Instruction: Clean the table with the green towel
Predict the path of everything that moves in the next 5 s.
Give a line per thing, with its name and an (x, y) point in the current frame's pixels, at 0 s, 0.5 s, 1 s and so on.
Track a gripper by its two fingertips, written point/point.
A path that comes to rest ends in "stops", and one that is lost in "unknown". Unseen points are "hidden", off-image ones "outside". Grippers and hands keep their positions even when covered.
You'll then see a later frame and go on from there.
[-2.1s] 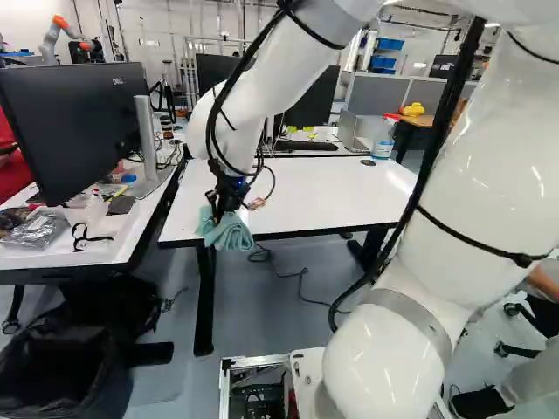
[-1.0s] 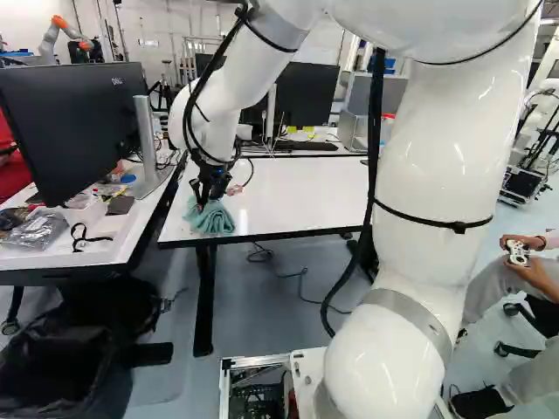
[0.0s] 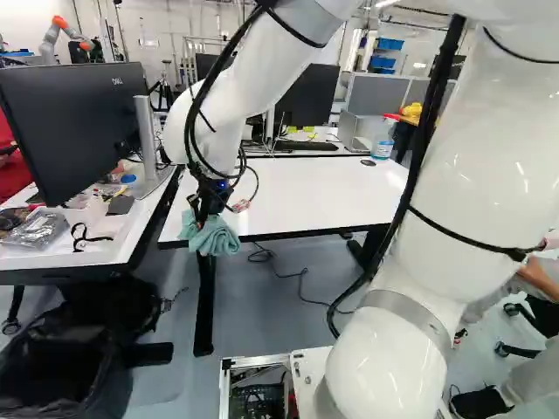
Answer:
green towel: (210, 234) (227, 232) (234, 229) (244, 224) (256, 219) (266, 213) (271, 201) (275, 190) (274, 182) (260, 180) (245, 179)
robot's right gripper: (205, 232)/(210, 229) (223, 229)/(228, 227) (229, 225)/(234, 223) (235, 212)/(240, 211) (251, 208)/(256, 207) (261, 207)/(266, 206) (263, 203)/(268, 202) (271, 185)/(276, 185) (271, 175)/(276, 175) (256, 173)/(261, 173) (241, 173)/(246, 173)

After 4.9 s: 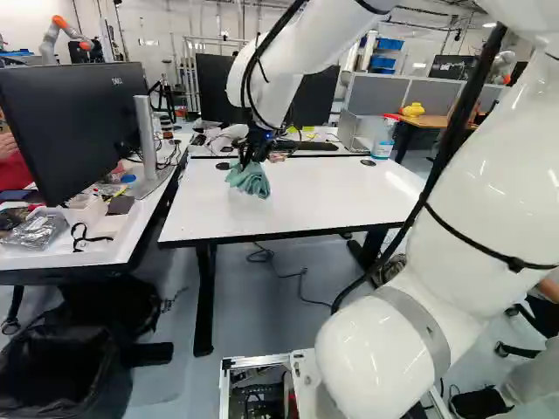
green towel: (248, 179) (233, 179) (218, 185) (203, 191) (191, 197) (191, 206) (191, 215) (193, 222) (195, 227) (197, 230) (192, 232)
robot's right gripper: (244, 173)/(249, 173) (229, 173)/(233, 173) (213, 177)/(218, 176) (197, 183)/(203, 182) (181, 191)/(187, 189) (181, 199)/(187, 197) (184, 210)/(189, 208) (187, 219)/(192, 217) (189, 225)/(195, 223) stops

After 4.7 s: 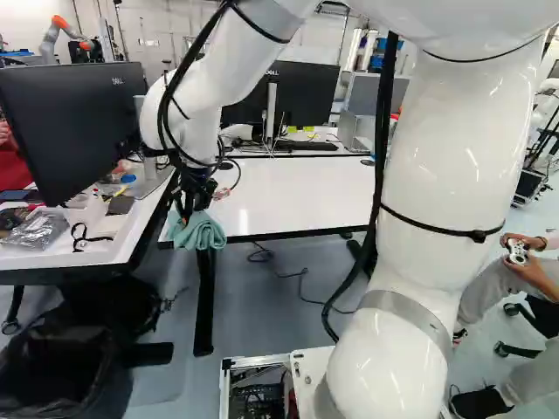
green towel: (197, 230) (188, 233) (190, 237) (205, 238) (207, 231) (202, 224) (196, 230) (197, 239) (202, 236) (218, 221) (235, 216)
robot's right gripper: (190, 228)/(196, 226) (183, 230)/(189, 227) (180, 238)/(186, 235) (199, 236)/(205, 234) (209, 226)/(214, 224) (197, 221)/(202, 219) (183, 229)/(189, 226) (191, 237)/(196, 234) (195, 231)/(201, 229) (213, 215)/(218, 213) (231, 204)/(236, 203)

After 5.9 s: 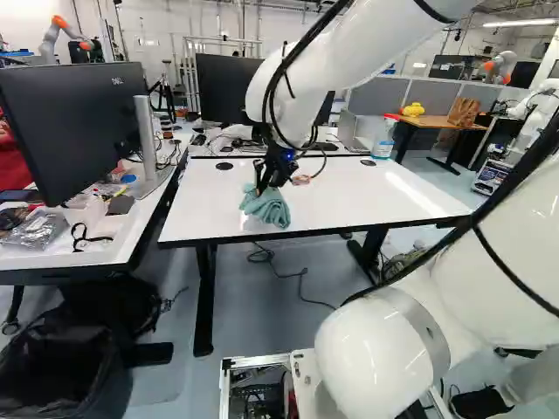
green towel: (266, 206) (267, 206) (270, 202) (280, 187) (292, 175) (303, 171) (312, 166) (321, 162) (328, 157) (334, 153) (339, 150)
robot's right gripper: (262, 199)/(267, 199) (263, 199)/(269, 199) (265, 195)/(270, 195) (276, 179)/(281, 179) (289, 169)/(294, 170) (301, 165)/(306, 166) (312, 161)/(316, 162) (320, 157)/(325, 158) (327, 153)/(332, 154) (334, 150)/(338, 151) (339, 147)/(343, 148)

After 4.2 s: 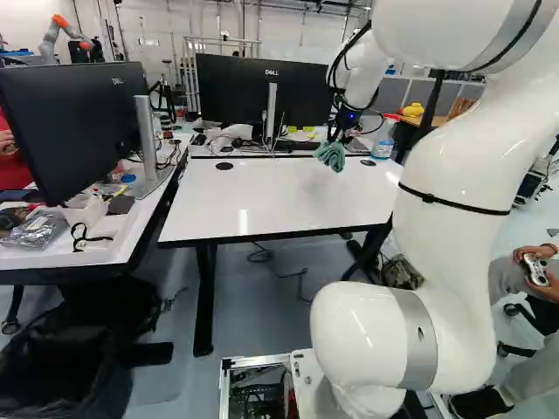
green towel: (330, 155) (336, 152) (341, 148) (346, 145) (348, 149) (343, 172) stops
robot's right gripper: (330, 152)/(334, 153) (336, 149)/(340, 150) (342, 146)/(345, 147) (347, 143)/(350, 144) (345, 141)/(356, 143) (338, 136)/(366, 143) (333, 137)/(362, 144) (325, 139)/(355, 146) (317, 141)/(348, 148) (308, 143)/(340, 150) (299, 146)/(331, 152)

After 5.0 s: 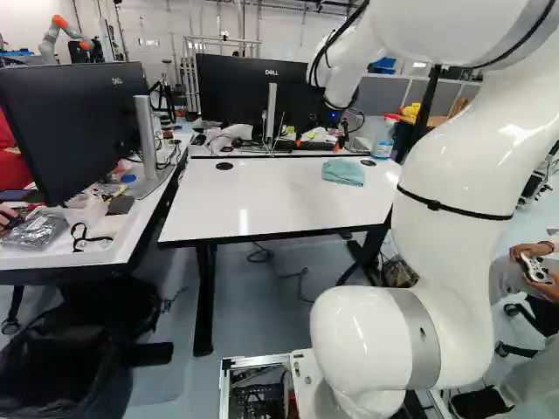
robot's right gripper: (299, 146)/(331, 152) (290, 150)/(324, 155) (281, 154)/(317, 159) (271, 159)/(308, 162) (269, 159)/(307, 163) (270, 161)/(307, 164) (272, 165)/(309, 168) (275, 171)/(311, 172) (279, 177)/(315, 178) (282, 183)/(318, 183) (285, 187)/(321, 187)

